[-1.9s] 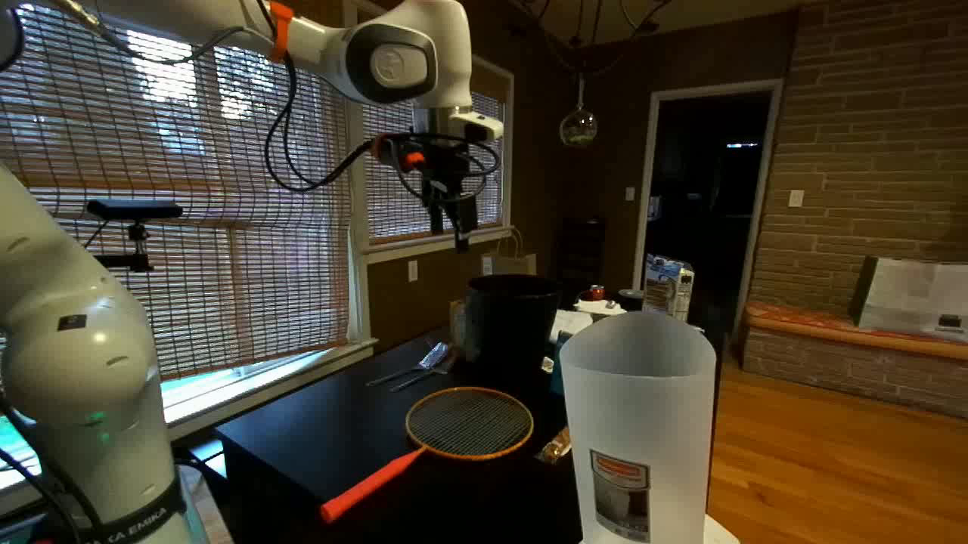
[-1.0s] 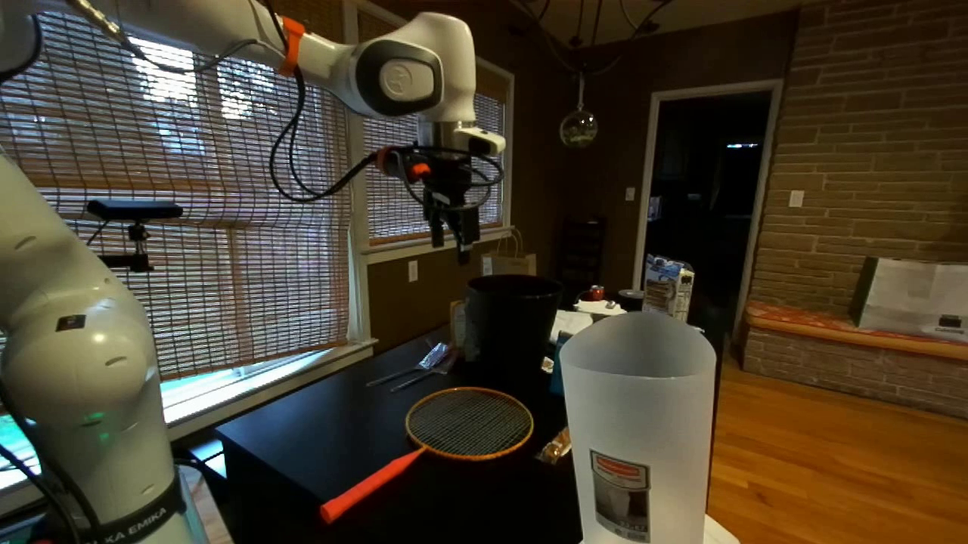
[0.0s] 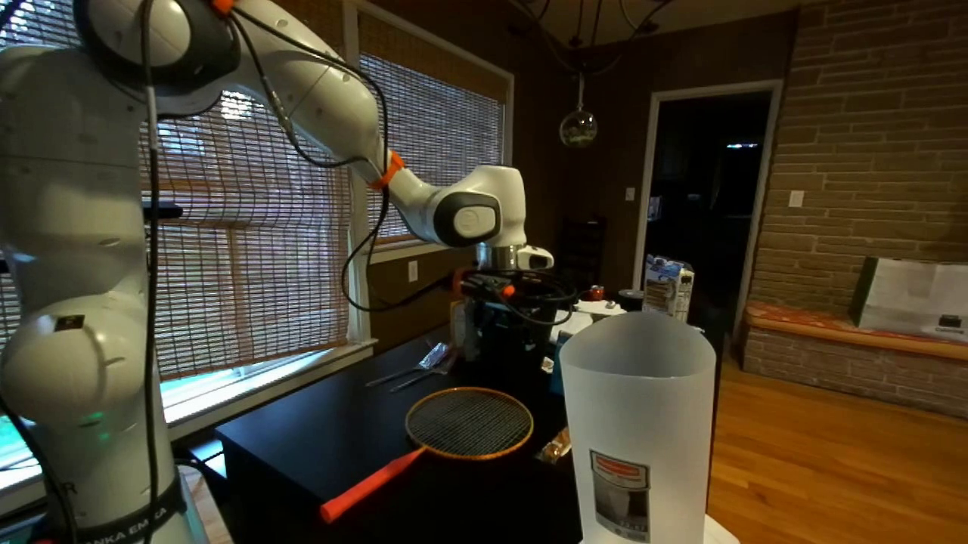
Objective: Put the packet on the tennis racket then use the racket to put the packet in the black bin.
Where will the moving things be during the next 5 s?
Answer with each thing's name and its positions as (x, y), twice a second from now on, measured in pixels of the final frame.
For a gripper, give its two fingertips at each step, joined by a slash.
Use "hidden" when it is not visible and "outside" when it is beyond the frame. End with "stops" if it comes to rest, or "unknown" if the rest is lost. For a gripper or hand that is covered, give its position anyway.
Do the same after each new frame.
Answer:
gripper: (527, 360)/(491, 349) (525, 371)/(489, 360) (542, 396)/(504, 388) (546, 395)/(508, 388) (564, 388)/(526, 381) (573, 356)/(535, 355) (566, 340)/(528, 344) (558, 364)/(520, 367) (578, 406)/(539, 405) (585, 429)/(546, 423) (577, 437)/(546, 429)

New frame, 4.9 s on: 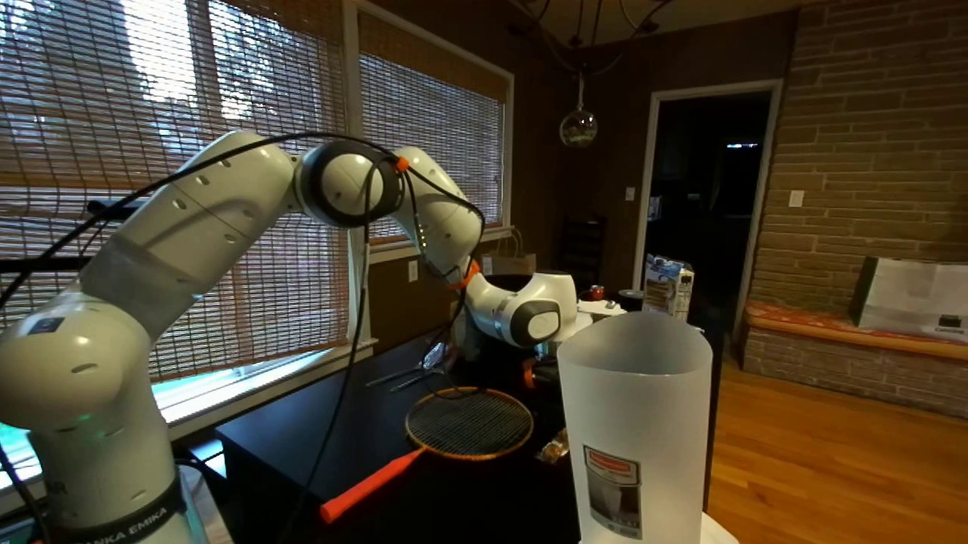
golden snack packet: (558, 444) (556, 444) (553, 442) (530, 424) (495, 409) (463, 410) (456, 418) (463, 428) stops
gripper: (579, 435)/(545, 427) (569, 443)/(553, 438) (567, 441)/(556, 438) (548, 420)/(538, 416) (510, 406)/(501, 401) (471, 408)/(462, 402) (463, 416)/(454, 409) (466, 422)/(441, 405) (447, 427)/(417, 404) (437, 435)/(405, 411) (435, 438)/(403, 415)

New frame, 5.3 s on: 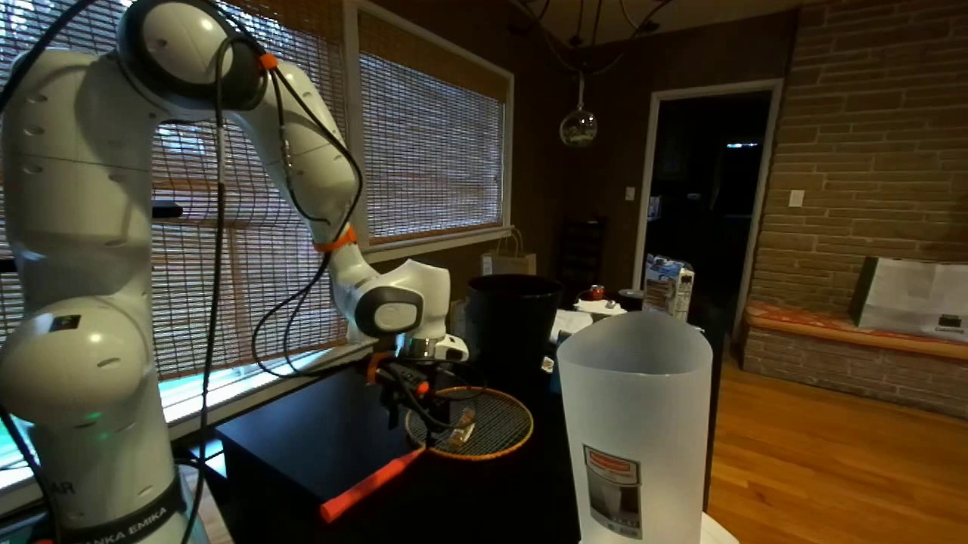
gripper: (430, 445)/(396, 428) (417, 441)/(384, 427) (412, 453)/(379, 433) (393, 475)/(360, 451) (386, 485)/(356, 464) (387, 487)/(364, 474) (385, 487)/(373, 481) (386, 485)/(374, 479) (385, 475)/(374, 468) (393, 461)/(382, 454) (402, 449)/(391, 443)

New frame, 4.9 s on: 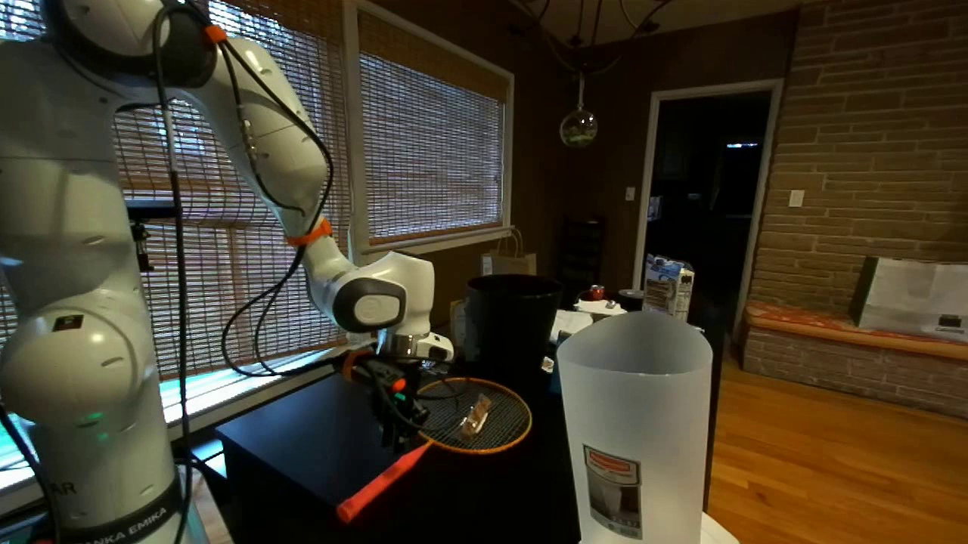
gripper: (400, 451)/(389, 445) (403, 451)/(390, 444) (421, 451)/(390, 439) (434, 455)/(397, 445) (445, 456)/(408, 447) (446, 453)/(423, 449) (440, 450)/(436, 450) (440, 453)/(436, 452) (444, 453)/(441, 452) (453, 444)/(450, 443) (443, 457)/(439, 456)

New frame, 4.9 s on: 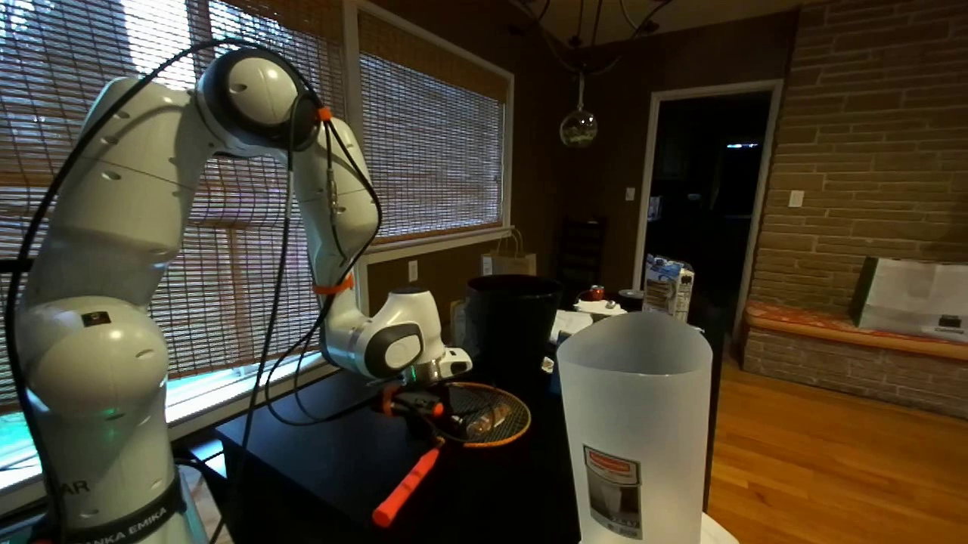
golden snack packet: (487, 420) (484, 425) (484, 426) (488, 423) (495, 413) (500, 398) (504, 374) (508, 349) (510, 335) (516, 322) (520, 317)
orange racket: (464, 432) (460, 438) (461, 438) (464, 438) (470, 428) (470, 413) (473, 389) (478, 365) (482, 352) (489, 338) (489, 334)
gripper: (445, 455)/(442, 454) (442, 461)/(432, 459) (447, 459)/(431, 455) (444, 454)/(440, 453) (448, 445)/(444, 444) (452, 425)/(448, 425) (451, 399)/(446, 398) (458, 368)/(453, 368) (459, 363)/(454, 363) (468, 347)/(464, 347) (471, 340)/(466, 341)

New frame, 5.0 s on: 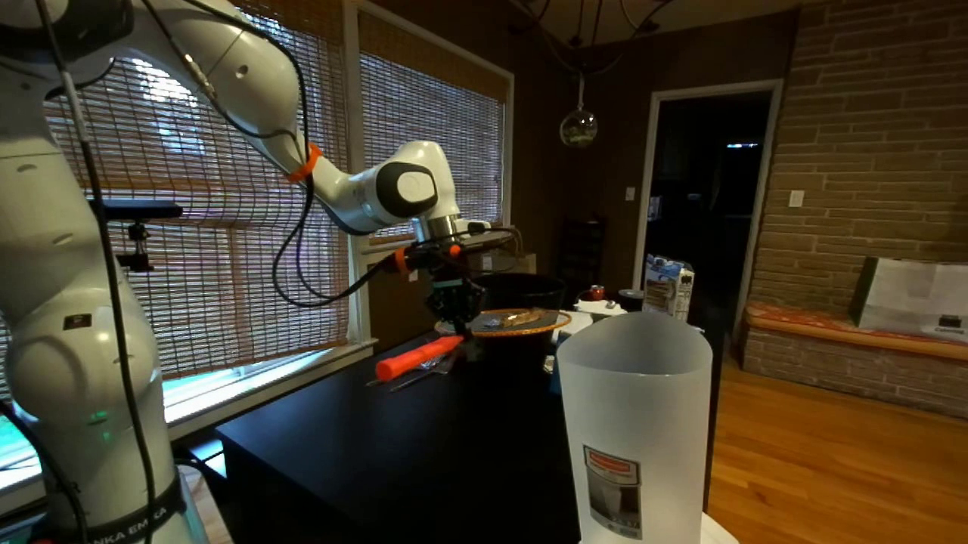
golden snack packet: (520, 317) (520, 300) (522, 282) (522, 267) (520, 261) hidden hidden hidden hidden hidden hidden
orange racket: (489, 334) (495, 315) (500, 297) (506, 281) (516, 272) (533, 275) (541, 274) (534, 265) (508, 268) (480, 301) (458, 353)
gripper: (471, 340)/(466, 341) (478, 324)/(473, 325) (484, 304)/(479, 305) (492, 286)/(487, 287) (505, 275)/(500, 276) (522, 278)/(518, 279) (532, 285)/(527, 286) (530, 266)/(526, 267) (502, 270)/(498, 271) (469, 304)/(464, 305) (440, 357)/(435, 357)

